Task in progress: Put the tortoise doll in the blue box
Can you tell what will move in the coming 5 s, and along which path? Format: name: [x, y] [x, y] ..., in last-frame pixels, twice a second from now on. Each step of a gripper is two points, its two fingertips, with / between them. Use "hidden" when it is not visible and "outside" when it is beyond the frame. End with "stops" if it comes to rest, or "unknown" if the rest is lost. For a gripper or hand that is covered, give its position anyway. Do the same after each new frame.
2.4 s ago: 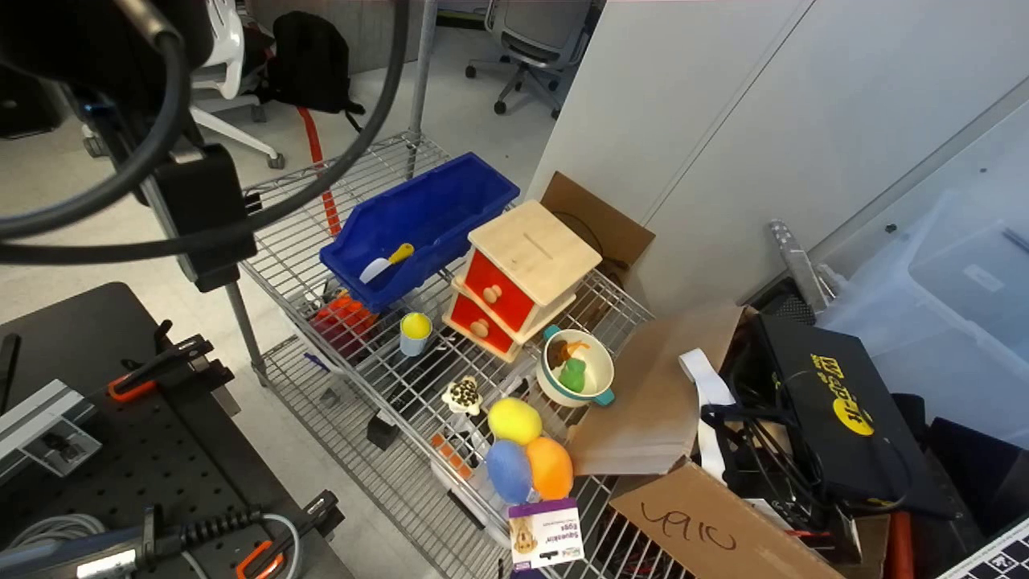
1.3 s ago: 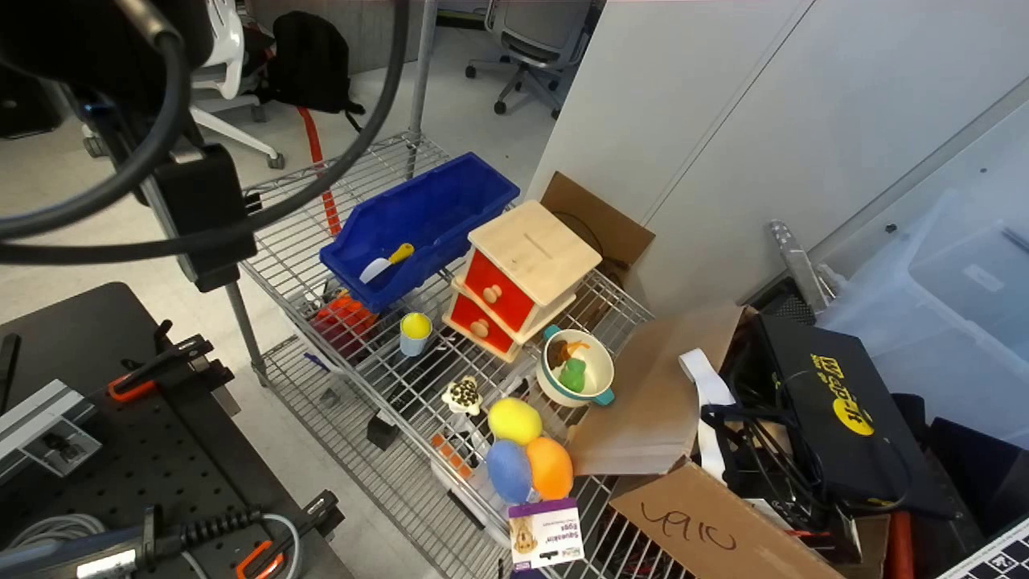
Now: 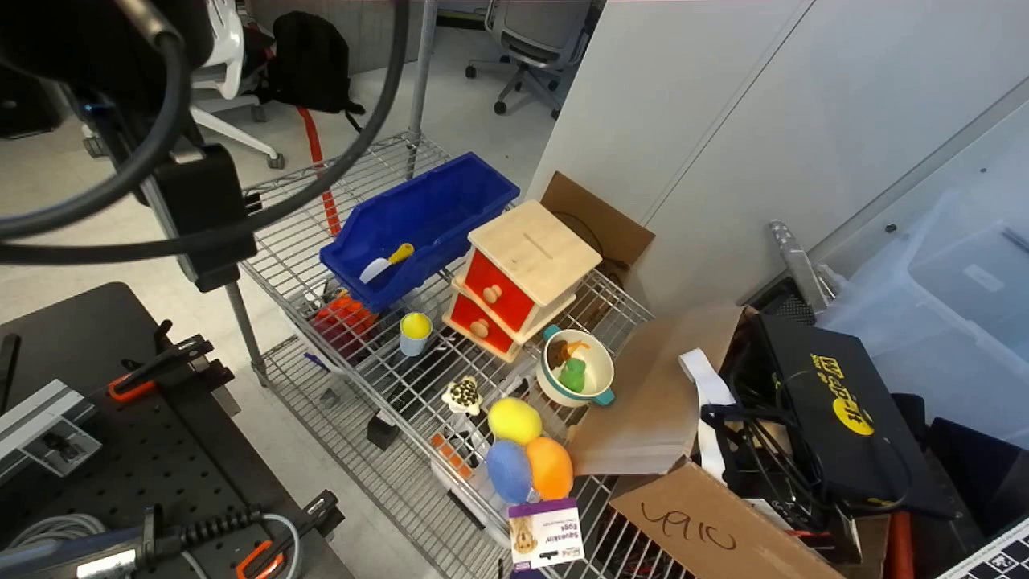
gripper: [218, 282]/[150, 190] [218, 282]/[150, 190] [218, 282]/[150, 190] [218, 282]/[150, 190] [226, 294]/[162, 203] [319, 334]/[267, 257] [380, 347]/[331, 283] [428, 332]/[374, 280] [433, 324]/[375, 275] [431, 333]/[376, 282] [425, 381]/[379, 328]

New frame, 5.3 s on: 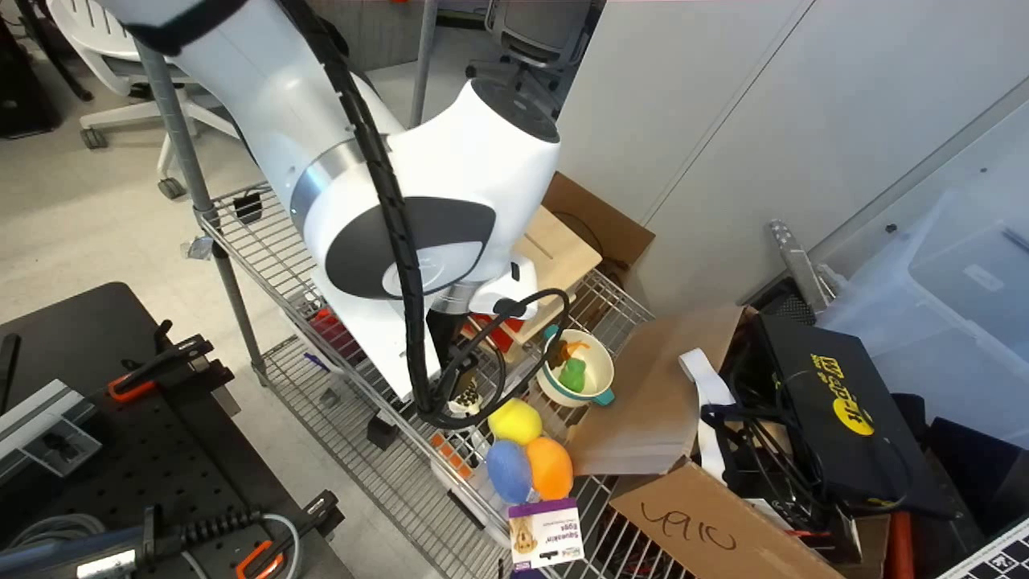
gripper: [428, 394]/[386, 342] [451, 395]/[414, 343] [454, 388]/[413, 340] [453, 387]/[411, 339] [461, 393]/[420, 347] [464, 400]/[427, 356] [463, 410]/[427, 367] [473, 403]/[436, 361] [471, 394]/[432, 355] [473, 402]/[435, 362] [480, 415]/[446, 375]

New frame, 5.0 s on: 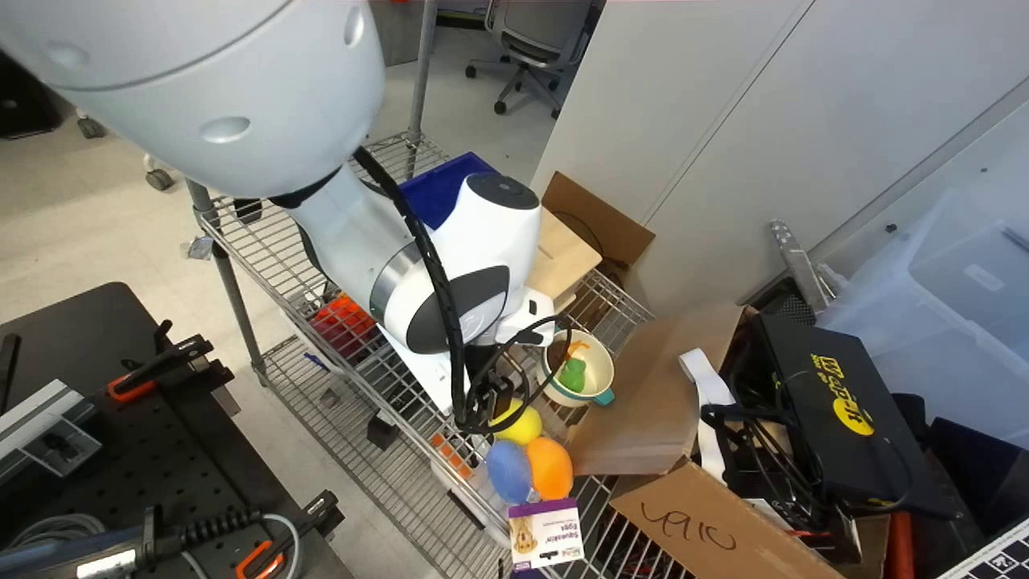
spotted tortoise plush doll: hidden hidden [461, 396] [461, 396] [464, 397] [470, 385] [476, 360] [479, 353] [474, 341] [459, 321] [428, 286]
gripper: [480, 415]/[446, 375] [483, 411]/[451, 373] [478, 408]/[445, 370] [467, 412]/[439, 378] [456, 405]/[446, 392] [457, 390]/[455, 388] [468, 366]/[466, 364] [470, 361]/[468, 358] [462, 347]/[460, 344] [446, 326]/[444, 323] [415, 292]/[412, 289]

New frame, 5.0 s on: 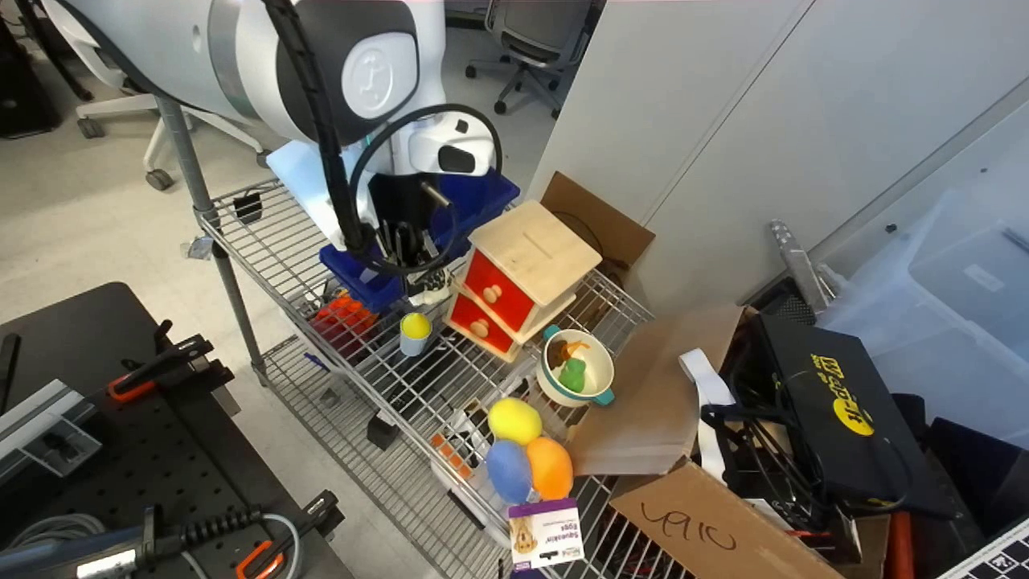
spotted tortoise plush doll: [428, 286] [418, 267] [416, 240] [450, 232] [487, 246] [515, 264] [542, 283] [560, 294] [578, 304] [583, 293] [524, 273]
gripper: [415, 292]/[412, 289] [403, 274]/[401, 271] [402, 246]/[400, 243] [431, 237]/[430, 234] [471, 248]/[470, 244] [502, 266]/[501, 262] [525, 286]/[524, 282] [542, 307]/[542, 304] [557, 309]/[556, 305] [570, 300]/[569, 296] [509, 279]/[508, 276]

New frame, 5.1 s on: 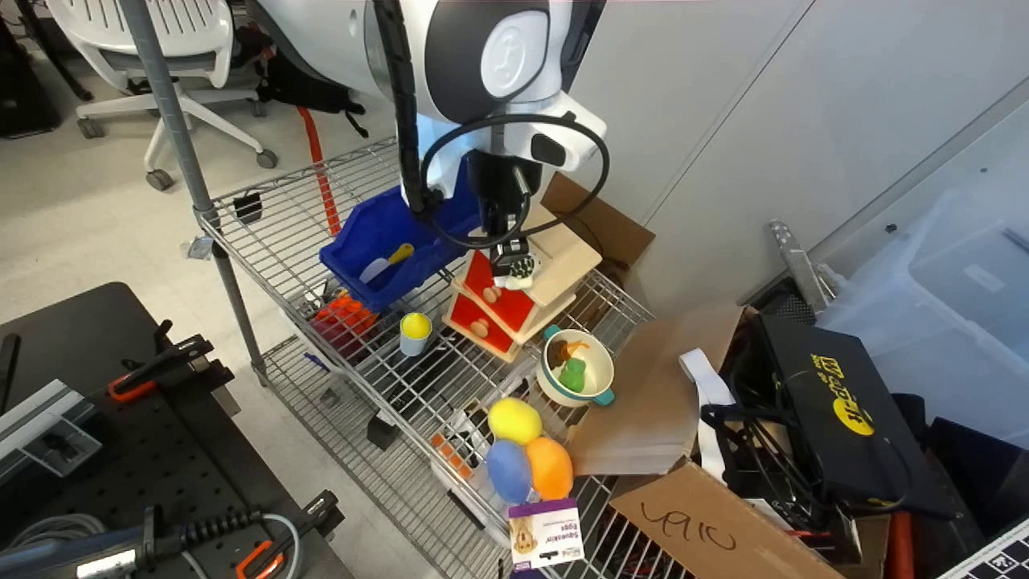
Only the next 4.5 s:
spotted tortoise plush doll: [516, 270] [489, 247] [444, 214] [406, 243] [381, 269] stops
gripper: [502, 275]/[501, 272] [475, 253]/[473, 251] [429, 220]/[428, 218] [401, 210]/[393, 201] [404, 213]/[375, 184] [385, 234]/[346, 197] [365, 259]/[325, 222] [375, 259]/[344, 214] [395, 272]/[372, 217] [387, 274]/[365, 218]

